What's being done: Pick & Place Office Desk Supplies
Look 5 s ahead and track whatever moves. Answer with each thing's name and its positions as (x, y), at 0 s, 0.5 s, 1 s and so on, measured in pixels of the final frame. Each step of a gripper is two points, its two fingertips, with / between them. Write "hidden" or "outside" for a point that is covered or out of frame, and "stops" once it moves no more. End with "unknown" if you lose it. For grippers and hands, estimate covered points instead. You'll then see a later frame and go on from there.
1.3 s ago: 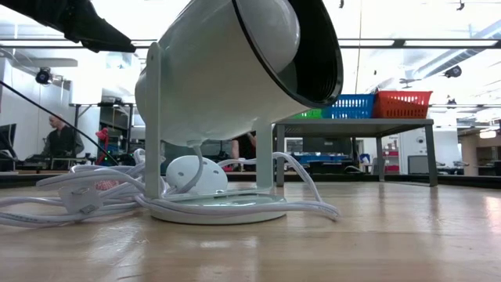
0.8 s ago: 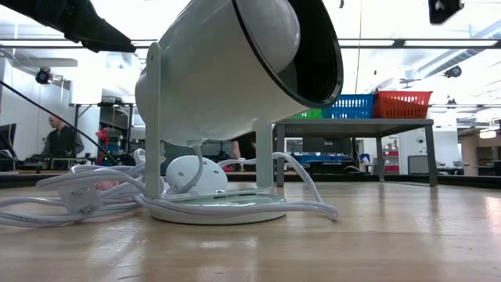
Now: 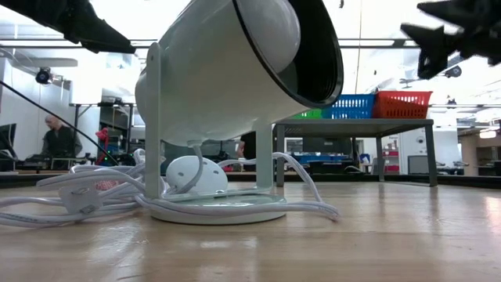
robot's left gripper: (136, 51)/(130, 45) (136, 51)/(130, 45) (130, 58)/(119, 55) (109, 34)/(95, 25) (93, 17)/(76, 4) (90, 13)/outside (99, 25)/(82, 7) (128, 70)/(115, 57) (131, 82)/(118, 69) stops
robot's right gripper: (418, 3)/(403, 21) (399, 46)/(391, 63) (391, 57)/(388, 72) (391, 60)/(388, 74) (390, 64)/(388, 78) (390, 65)/(388, 79) (390, 65)/(388, 79) (390, 67)/(388, 80) (389, 70)/(387, 83) stops

